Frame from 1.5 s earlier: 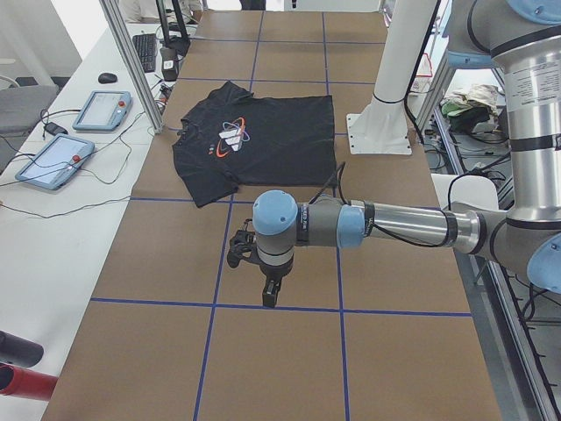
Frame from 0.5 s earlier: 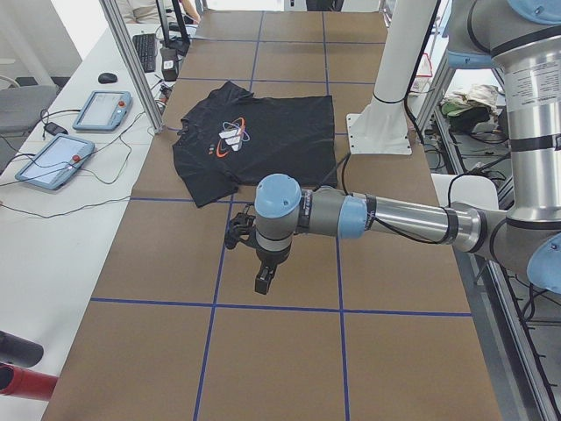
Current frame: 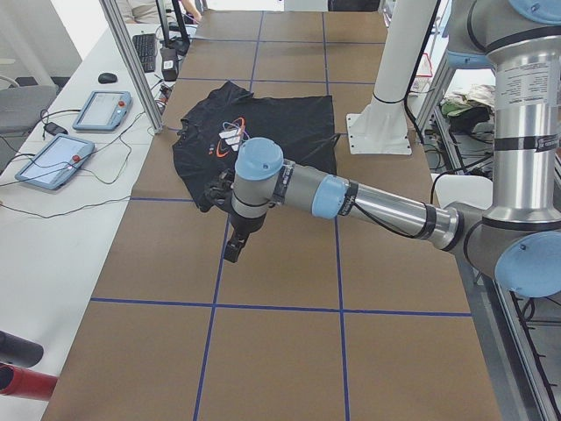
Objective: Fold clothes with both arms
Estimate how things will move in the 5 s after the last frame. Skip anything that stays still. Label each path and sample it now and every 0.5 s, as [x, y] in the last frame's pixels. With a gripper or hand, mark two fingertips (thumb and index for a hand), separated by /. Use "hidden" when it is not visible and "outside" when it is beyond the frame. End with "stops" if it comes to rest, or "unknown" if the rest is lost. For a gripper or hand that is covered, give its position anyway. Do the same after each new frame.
robot's left gripper: [232, 258]/[248, 231] [193, 224]/[216, 204] [184, 218]/[208, 199] [187, 213]/[211, 194] [189, 211]/[213, 192] [190, 211]/[214, 192] [191, 211]/[214, 193] [191, 213]/[214, 194] stops
robot's right gripper: [280, 0]/outside outside [257, 13]/[253, 6] [243, 36]/[242, 29] [232, 65]/[233, 58] [229, 80]/[230, 73] [225, 86]/[227, 79] [226, 85]/[228, 79] [226, 84]/[226, 83] stops

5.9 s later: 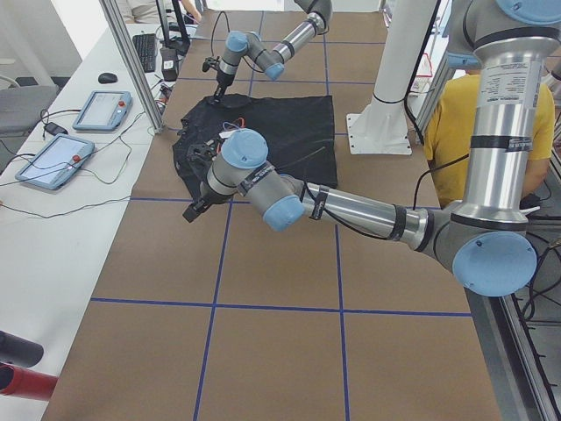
robot's left gripper: [191, 217]/[214, 198] [191, 217]/[214, 198] [191, 218]/[214, 199] [188, 221]/[207, 199] [176, 220]/[189, 198] [185, 210]/[192, 189] [193, 207]/[199, 189] [195, 207]/[199, 194] [196, 208]/[200, 196] stops
robot's right gripper: [217, 104]/[217, 104] [214, 108]/[214, 107] [212, 114]/[215, 109] [212, 107]/[218, 97] [234, 79]/[237, 69] [254, 50]/[254, 41] [259, 44]/[258, 35] stops

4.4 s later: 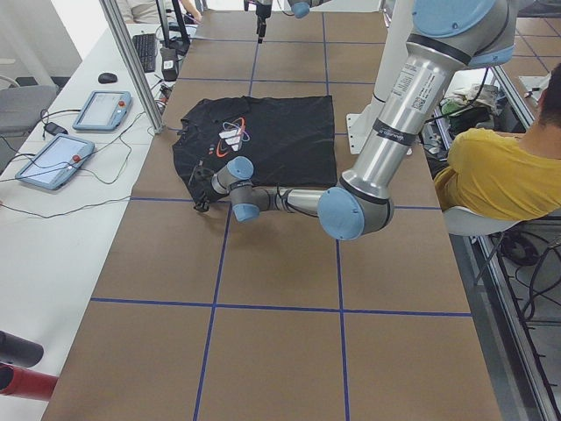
pink plush toy: hidden hidden hidden [479, 128] [491, 127] [501, 126] [486, 135] [493, 136] [500, 137] stops
hand on the left: outside outside outside [463, 145]/[451, 131] [479, 134]/[470, 119] [496, 122]/[487, 105] [481, 129]/[469, 128] [490, 131]/[481, 126] [500, 133]/[493, 123] [506, 134]/[496, 122] [511, 134]/[493, 123]
hand on the right: outside outside outside [501, 119]/[502, 108] [509, 122]/[507, 111] [516, 125]/[512, 113] [507, 134]/[503, 128] [512, 135]/[510, 128] [517, 136]/[517, 127] stops
robot's left gripper: [196, 208]/[200, 197] [196, 208]/[200, 198] [197, 207]/[199, 200] [198, 203]/[198, 202] [197, 189]/[197, 189] [192, 161]/[192, 161] [201, 144]/[201, 144] [208, 139]/[208, 139] [208, 140]/[208, 140] [208, 138]/[209, 130] [222, 135]/[226, 117]

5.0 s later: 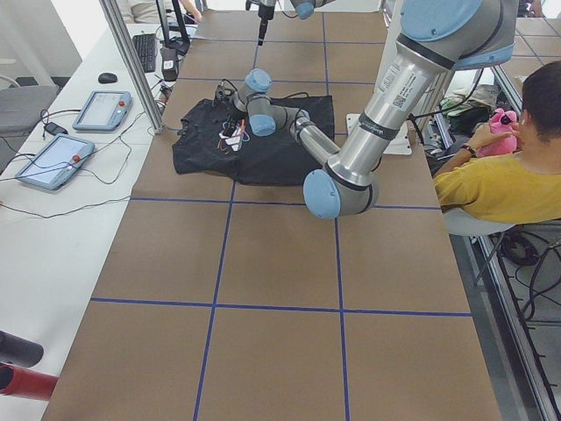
pink plush toy: [499, 135] [497, 136] [497, 136] [498, 136] [497, 135] [488, 131] [495, 124] [502, 117] stops
hand on the left: [511, 134]/[493, 123] [508, 136]/[490, 125] [506, 138]/[488, 126] [503, 139]/[486, 126] [497, 140]/[480, 127] [481, 132]/[462, 128] [487, 126]/[471, 120] [492, 120]/[480, 111] [496, 118]/[486, 109] [498, 120]/[490, 112] [498, 119]/[490, 113]
robot's left gripper: [224, 135]/[229, 117] [256, 137]/[261, 118] [293, 155]/[296, 136] [324, 171]/[325, 153] [330, 184]/[330, 166] [330, 187]/[331, 170] [331, 185]/[331, 174] [332, 185]/[333, 175] [332, 185]/[333, 176] stops
robot's right gripper: [260, 45]/[261, 38] [275, 58]/[278, 52] [303, 66]/[304, 59] [312, 67]/[312, 59] stops

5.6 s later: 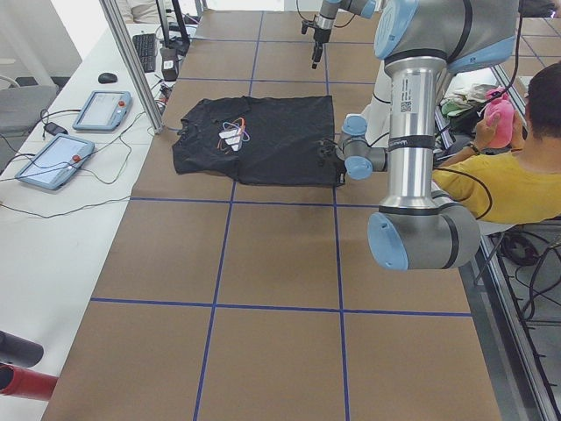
black printed T-shirt: [256, 140] [256, 140] [256, 140] [256, 140] [256, 140] [256, 140] [256, 140] [256, 139] [256, 138] [260, 137] [273, 135]
pink plush toy: [499, 120] [504, 123] [507, 126] [506, 132] [501, 132] [495, 128] [488, 125] [490, 125] [491, 125] [492, 124] [492, 119]
hand on the left: [498, 118]/[487, 114] [506, 127]/[495, 123] [509, 135]/[497, 129] [501, 142]/[489, 133] [493, 143]/[485, 137] [483, 135]/[476, 126] [474, 126]/[467, 115] [481, 125]/[473, 114] [488, 123]/[479, 113] [492, 121]/[482, 112] [489, 119]/[477, 111]
hand on the right: [515, 124]/[515, 113] outside outside outside outside outside [491, 139]/[496, 125] [495, 136]/[499, 123] [499, 134]/[503, 121] [503, 131]/[506, 118] [506, 127]/[509, 115]
robot's left gripper: [336, 186]/[336, 180] [336, 183]/[336, 183] [336, 181]/[336, 181] [336, 180]/[336, 180] [336, 179]/[336, 179] [336, 179]/[336, 179] [336, 179]/[336, 178] [336, 179]/[336, 178] [337, 176]/[337, 176] [345, 158]/[345, 158] [357, 134]/[357, 134]
robot's right gripper: [313, 68]/[313, 60] [313, 69]/[313, 60] [316, 73]/[316, 64] [327, 89]/[326, 80] [327, 98]/[327, 89] [327, 98]/[327, 93] [328, 98]/[328, 95] [329, 99]/[329, 95] [329, 97]/[329, 97] [330, 88]/[330, 87] [339, 67]/[339, 67]

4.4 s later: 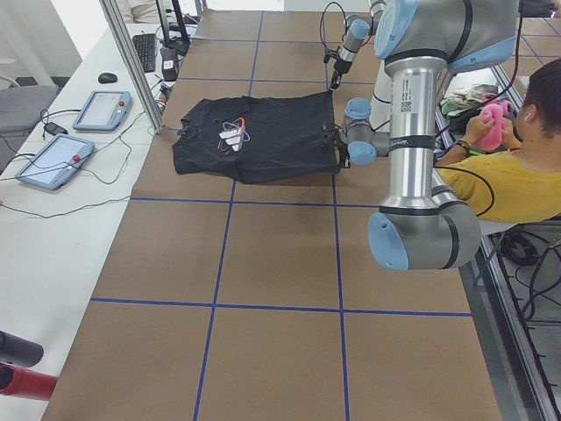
black printed T-shirt: [256, 138] [269, 136] [283, 133] [284, 133] [275, 135] [269, 136] [264, 136] [259, 137] [256, 138] [253, 138] [251, 138]
pink plush toy: [492, 125] [492, 120] [492, 115] [491, 113] [488, 113] [490, 113] [494, 113] [498, 113] [504, 107] [504, 110] [504, 116]
hand on the left: [493, 122]/[484, 112] [489, 120]/[479, 112] [486, 118]/[474, 111] [485, 118]/[471, 111] [484, 121]/[470, 113] [487, 122]/[475, 112] [492, 121]/[482, 110] [497, 120]/[490, 109] [505, 118]/[499, 104] [506, 119]/[499, 109] [506, 118]/[501, 110]
hand on the right: [502, 132]/[505, 119] [505, 128]/[508, 116] [508, 123]/[511, 112] [509, 121]/[510, 110] [507, 120]/[506, 109] [508, 122]/[508, 111] [511, 124]/[512, 114] [514, 127]/[517, 117] [517, 126]/[522, 115] [517, 129]/[521, 118] [515, 133]/[519, 123]
robot's left gripper: [341, 165]/[341, 165] [354, 139]/[354, 139] [368, 126]/[368, 126] [354, 133]/[354, 133] [309, 138]/[309, 138] [275, 137]/[275, 137] [256, 139]/[256, 139] [243, 141]/[243, 141] [228, 151]/[228, 151] [215, 166]/[215, 166] [211, 178]/[211, 178]
robot's right gripper: [329, 93]/[329, 93] [336, 69]/[336, 69] [350, 62]/[350, 62] [342, 61]/[342, 61] [315, 70]/[316, 70] [296, 62]/[296, 62] [274, 63]/[274, 63] [255, 67]/[255, 67] [239, 73]/[239, 72] [230, 80]/[230, 80] [229, 85]/[229, 84]

